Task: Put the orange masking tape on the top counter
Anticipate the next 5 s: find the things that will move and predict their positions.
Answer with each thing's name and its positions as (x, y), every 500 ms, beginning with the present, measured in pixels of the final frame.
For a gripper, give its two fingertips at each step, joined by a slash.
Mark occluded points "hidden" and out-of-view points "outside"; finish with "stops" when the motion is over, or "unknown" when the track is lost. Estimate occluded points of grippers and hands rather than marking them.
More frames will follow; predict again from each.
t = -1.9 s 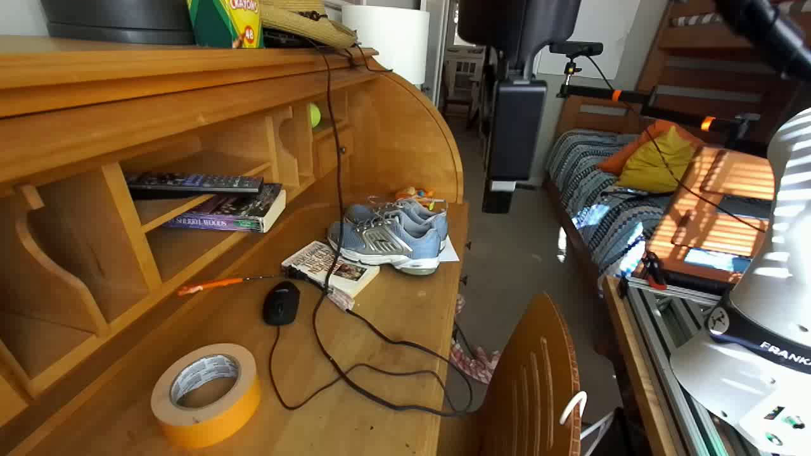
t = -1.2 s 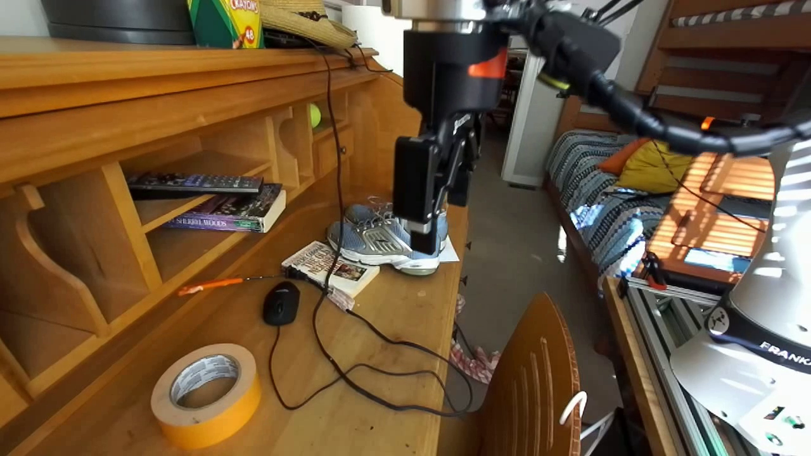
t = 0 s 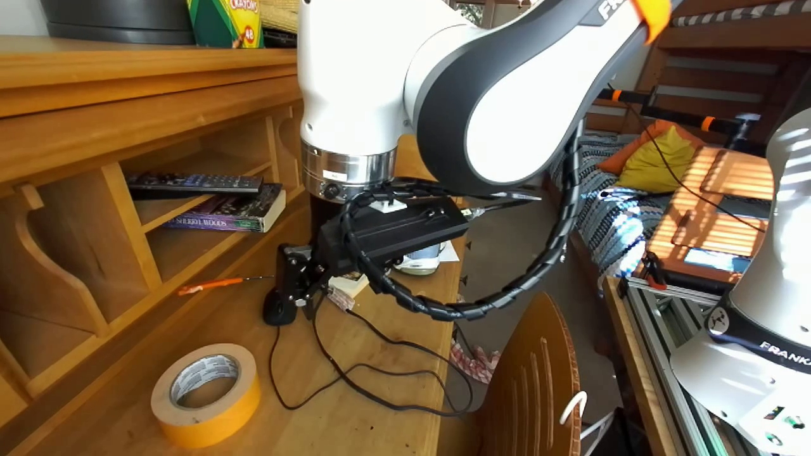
orange masking tape roll: (207, 395) (207, 395) (207, 395) (206, 395) (208, 392) (247, 377) (280, 356) (276, 287) (272, 219) (266, 145) (269, 66)
gripper: (372, 288)/(311, 311) (334, 307)/(269, 309) (290, 341)/(223, 341) (273, 370)/(206, 373) (258, 380)/(224, 382) (275, 376)/(256, 378) (328, 349)/(311, 352) (333, 316)/(317, 314) (333, 256)/(317, 244) (301, 211)/(284, 194) (299, 134)/(287, 112)

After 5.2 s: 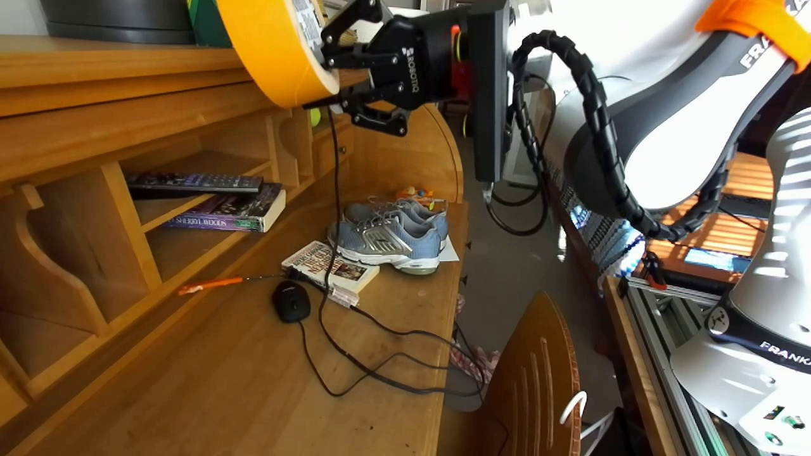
orange masking tape roll: (276, 34) (279, 5) (284, 9) hidden hidden hidden (165, 6) hidden hidden hidden hidden
gripper: (302, 102)/(291, 78) (299, 48)/(286, 22) (305, 55)/(292, 30) outside outside (254, 4)/outside (207, 16)/(187, 2) outside outside outside outside

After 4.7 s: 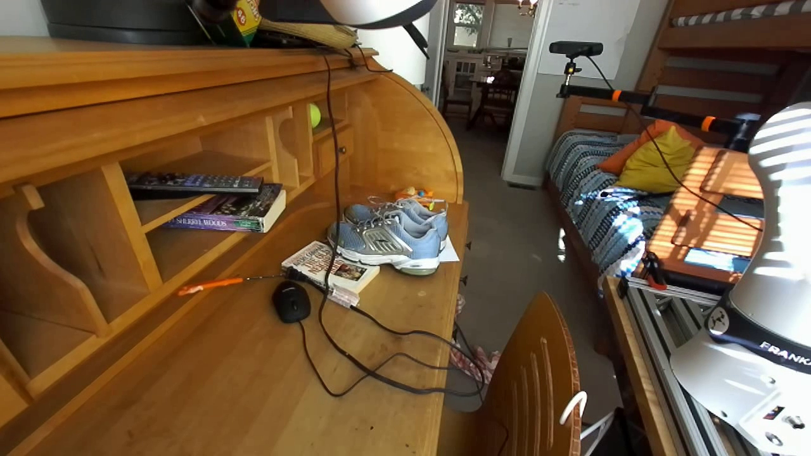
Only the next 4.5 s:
orange masking tape roll: hidden hidden (147, 3) (127, 4) (116, 5) (117, 6) (126, 6) (126, 6) (81, 7) (28, 8)

